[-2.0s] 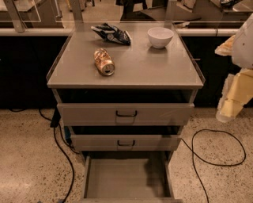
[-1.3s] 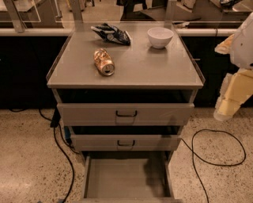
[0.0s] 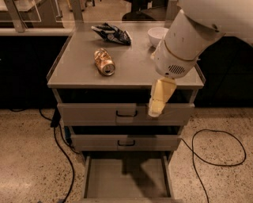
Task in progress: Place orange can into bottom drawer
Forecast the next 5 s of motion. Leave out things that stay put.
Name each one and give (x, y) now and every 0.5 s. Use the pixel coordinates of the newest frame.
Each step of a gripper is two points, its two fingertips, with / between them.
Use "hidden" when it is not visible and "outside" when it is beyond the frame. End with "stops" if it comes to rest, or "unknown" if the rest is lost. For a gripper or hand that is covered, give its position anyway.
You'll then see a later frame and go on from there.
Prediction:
robot gripper with yellow fingers: (153, 115)/(151, 57) (138, 108)/(137, 52) (128, 101)/(128, 47) (122, 93)/(122, 41) (115, 85)/(116, 36) (114, 82)/(114, 35) (113, 79)/(111, 34) (113, 79)/(109, 35) (111, 79)/(106, 35) (110, 78)/(104, 37) (109, 76)/(102, 39)

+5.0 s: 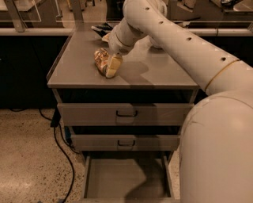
crushed orange can: (104, 62) (98, 59) (94, 57) (93, 57) (93, 55) (92, 50) (92, 44) (97, 43) (104, 44) (110, 47) (115, 53)
robot gripper with yellow fingers: (109, 76)/(102, 39) (105, 68)/(101, 50) (104, 65)/(101, 54) (103, 64)/(100, 54) (103, 62)/(100, 52) (102, 56)/(99, 46) (102, 50)/(99, 41) (108, 50)/(105, 40) (114, 51)/(112, 40) (122, 56)/(119, 43) (130, 65)/(127, 49)

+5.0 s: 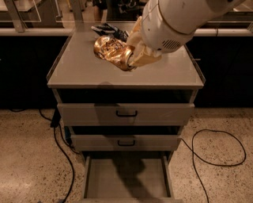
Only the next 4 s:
crushed orange can: (115, 53) (116, 54) (119, 65) (131, 91) (141, 114) (82, 160) hidden hidden hidden
robot gripper with yellow fingers: (130, 65)/(127, 49) (130, 66)/(127, 50) (134, 77)/(132, 60) (145, 102)/(143, 86) (153, 122)/(151, 112) (153, 126)/(152, 120) (151, 135)/(150, 129) (152, 139)/(150, 125) (155, 153)/(149, 115)

